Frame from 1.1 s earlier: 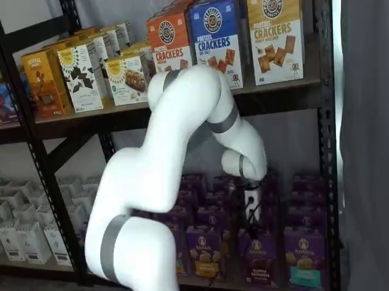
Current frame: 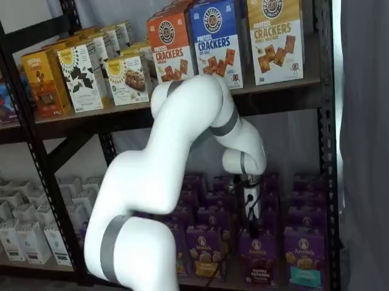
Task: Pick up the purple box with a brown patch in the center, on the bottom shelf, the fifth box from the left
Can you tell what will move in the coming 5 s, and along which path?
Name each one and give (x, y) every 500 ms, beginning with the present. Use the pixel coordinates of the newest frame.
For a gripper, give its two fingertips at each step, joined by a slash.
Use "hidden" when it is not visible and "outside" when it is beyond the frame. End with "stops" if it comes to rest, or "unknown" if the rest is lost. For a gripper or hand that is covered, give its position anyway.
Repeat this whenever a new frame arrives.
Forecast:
gripper: (254, 234)/(256, 217) (254, 238)/(256, 221) (256, 243)/(258, 225) (257, 246)/(259, 230) (256, 247)/(258, 231) (256, 247)/(258, 231) (258, 244)/(259, 233) (259, 244)/(260, 235) (258, 246)/(259, 236) (259, 245)/(260, 239) (257, 246)/(258, 241)

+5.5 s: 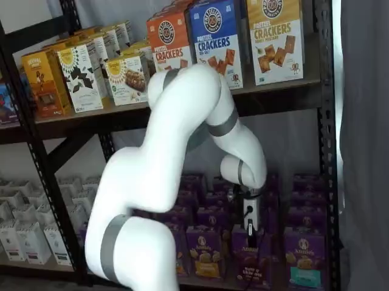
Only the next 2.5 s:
purple Annie's chocolate Bunny Grahams box: (252, 256) (249, 253) (246, 253) (240, 252) (233, 247) (227, 240)
gripper: (252, 243)/(253, 236) (249, 239)/(250, 232) (247, 239)/(248, 232) (242, 238)/(243, 231) (234, 232)/(236, 225) (228, 221)/(229, 214)

